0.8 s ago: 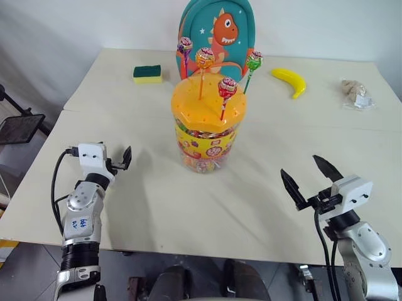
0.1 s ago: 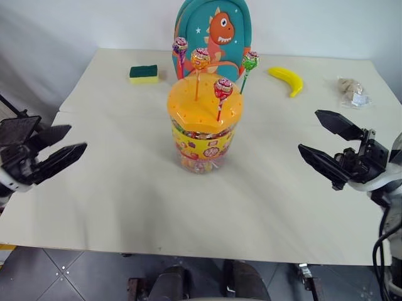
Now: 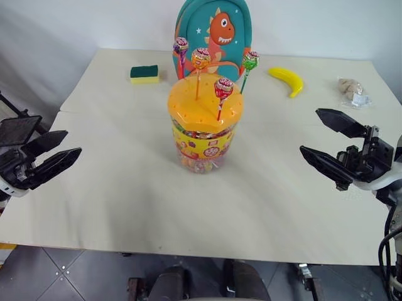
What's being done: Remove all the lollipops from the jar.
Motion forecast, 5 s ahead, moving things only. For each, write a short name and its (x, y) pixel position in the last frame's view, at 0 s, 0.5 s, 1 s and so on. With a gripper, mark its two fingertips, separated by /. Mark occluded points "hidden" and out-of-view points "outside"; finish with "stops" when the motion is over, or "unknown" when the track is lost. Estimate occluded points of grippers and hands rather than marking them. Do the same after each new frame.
purple lollipop: (181, 55) (183, 55) (177, 66) (130, 120) (86, 172) (78, 178) (92, 165) (102, 161) (100, 162) (98, 162) (102, 160)
orange lollipop: (200, 69) (202, 69) (205, 69) (200, 70) (200, 71) (199, 71) (202, 71) (206, 71) (174, 51) (117, 76) (100, 178)
left gripper: (68, 132)/(82, 149) (138, 79)/(153, 95) (176, 66)/(189, 75) (131, 121)/(139, 127) (90, 173)/(93, 175) (65, 183)/(75, 188) (124, 120)/(134, 142) (189, 81)/(195, 102) (179, 60)/(183, 68) (123, 82)/(126, 85) (102, 186)/(106, 188)
right gripper: (316, 110)/(300, 147) (336, 106)/(313, 137) (343, 108)/(317, 135) (322, 111)/(299, 142) (301, 119)/(281, 152) (300, 127)/(284, 160) (318, 114)/(299, 148) (328, 108)/(306, 141) (330, 108)/(307, 140) (318, 111)/(297, 144) (292, 126)/(277, 160)

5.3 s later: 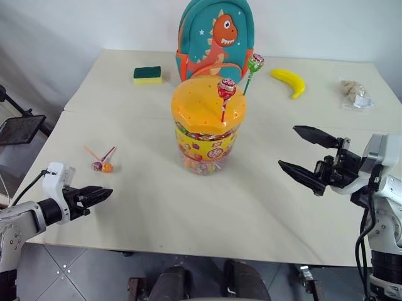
purple lollipop: (102, 160) (96, 163) (94, 164) (93, 164) hidden (97, 162) stops
green lollipop: (254, 71) (248, 70) (247, 68) (259, 79) (314, 139) (325, 174) (321, 173) hidden (326, 175) (327, 174) (323, 174)
red lollipop: (226, 97) (220, 97) (218, 97) (216, 97) (216, 97) (222, 97) (217, 97) (240, 78) (291, 80) (339, 161) (342, 178)
left gripper: (104, 187)/(113, 190) (91, 134)/(107, 154) (100, 104)/(114, 132) (118, 116)/(129, 147) (148, 157)/(149, 197) (141, 158)/(142, 196) (113, 137)/(122, 169) (113, 139)/(122, 172) (133, 146)/(138, 182) (152, 159)/(153, 195) (143, 148)/(150, 179)
right gripper: (293, 127)/(278, 161) (278, 94)/(264, 123) (254, 72)/(243, 88) (252, 83)/(248, 87) (313, 142)/(309, 144) (318, 161)/(312, 168) (258, 110)/(249, 130) (228, 86)/(224, 98) (279, 90)/(275, 94) (337, 167)/(334, 169) (359, 145)/(340, 163)

